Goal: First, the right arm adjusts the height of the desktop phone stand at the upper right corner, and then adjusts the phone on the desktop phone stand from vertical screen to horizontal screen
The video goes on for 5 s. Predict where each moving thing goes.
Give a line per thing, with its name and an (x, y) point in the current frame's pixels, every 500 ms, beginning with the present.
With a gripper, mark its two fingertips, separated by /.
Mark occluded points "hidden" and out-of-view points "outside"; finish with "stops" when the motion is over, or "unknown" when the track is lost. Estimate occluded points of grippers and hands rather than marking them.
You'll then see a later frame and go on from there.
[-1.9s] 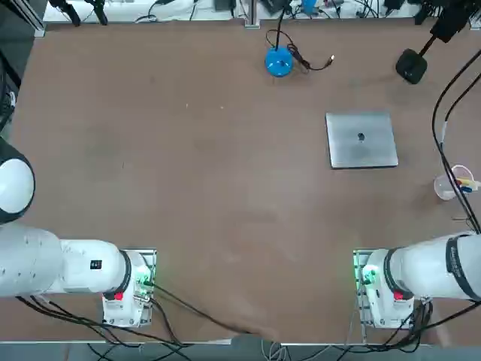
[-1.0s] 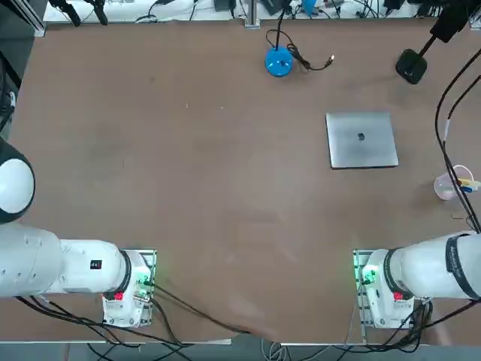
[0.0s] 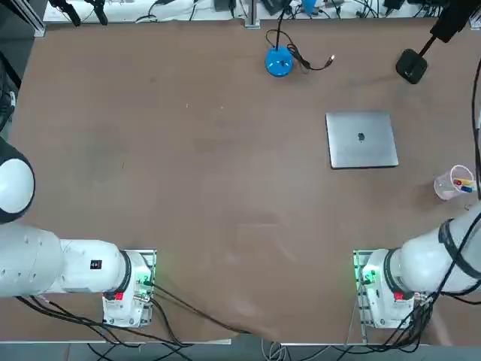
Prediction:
black smartphone: (453, 19) (453, 19) (453, 19) (453, 19) (453, 19) (453, 19) (453, 19) (451, 22) (446, 27) (441, 35) (436, 41)
right gripper: outside outside outside outside outside outside outside outside (440, 15)/(458, 20) (437, 20)/(454, 25) (433, 26)/(449, 32)

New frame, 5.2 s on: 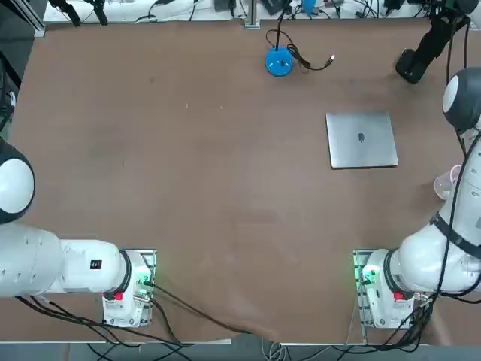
right gripper: (431, 28)/(448, 34) (430, 28)/(448, 34) (426, 25)/(450, 30) (423, 13)/(448, 16) (403, 14)/(428, 14) (390, 35)/(413, 27) (390, 61)/(413, 48) (399, 68)/(422, 53) (411, 62)/(434, 48) (417, 54)/(439, 46) (421, 45)/(440, 49)

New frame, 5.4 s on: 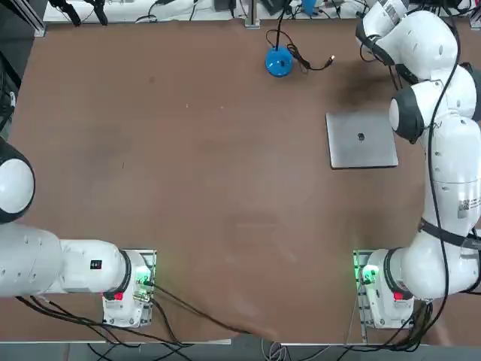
right gripper: (424, 38)/(441, 50) (424, 38)/(441, 50) (424, 38)/(441, 50) (424, 38)/(441, 50) (423, 41)/(441, 48) (422, 45)/(440, 45) (422, 50)/(440, 41) (422, 52)/(438, 40) (422, 54)/(437, 40) stops

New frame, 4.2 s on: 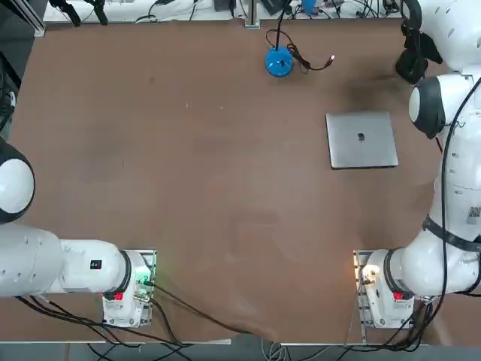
right gripper: (422, 55)/(437, 39) (421, 54)/(437, 38) (419, 53)/(437, 36) (413, 38)/(436, 37) (412, 28)/(436, 25) (411, 18)/(434, 12) (408, 11)/(433, 8) outside (413, 25)/(440, 18) (419, 27)/(445, 28) (425, 29)/(449, 38)

